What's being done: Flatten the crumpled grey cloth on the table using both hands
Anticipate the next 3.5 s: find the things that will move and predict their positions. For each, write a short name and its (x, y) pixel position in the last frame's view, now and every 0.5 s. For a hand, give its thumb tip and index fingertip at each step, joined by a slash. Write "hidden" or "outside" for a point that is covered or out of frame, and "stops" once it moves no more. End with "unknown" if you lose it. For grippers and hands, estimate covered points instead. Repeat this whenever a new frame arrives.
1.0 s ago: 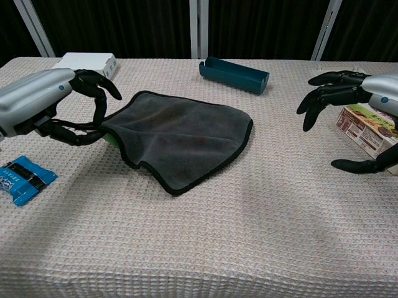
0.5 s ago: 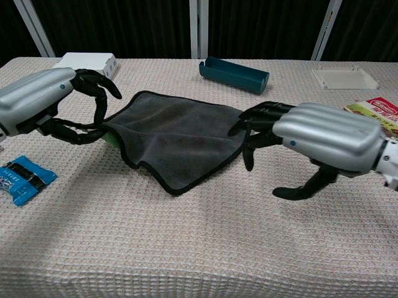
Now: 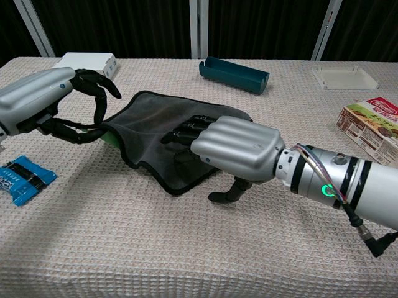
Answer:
grey cloth: (177, 135) (176, 134) (174, 133) (173, 133) (176, 140) (180, 159) (185, 170) (185, 170)
left robot hand: (105, 129)/(97, 123) (101, 130)/(93, 124) (99, 128)/(91, 122) (94, 130)/(86, 125) (86, 162)/(77, 156) (85, 195)/(81, 188) (86, 211)/(98, 188) (84, 214)/(109, 167)
right robot hand: (210, 197)/(185, 179) (190, 193)/(167, 178) (182, 180)/(166, 173) (197, 169)/(189, 168) (255, 169)/(246, 173) (274, 200)/(266, 204) (290, 227)/(259, 209) (308, 239)/(243, 189)

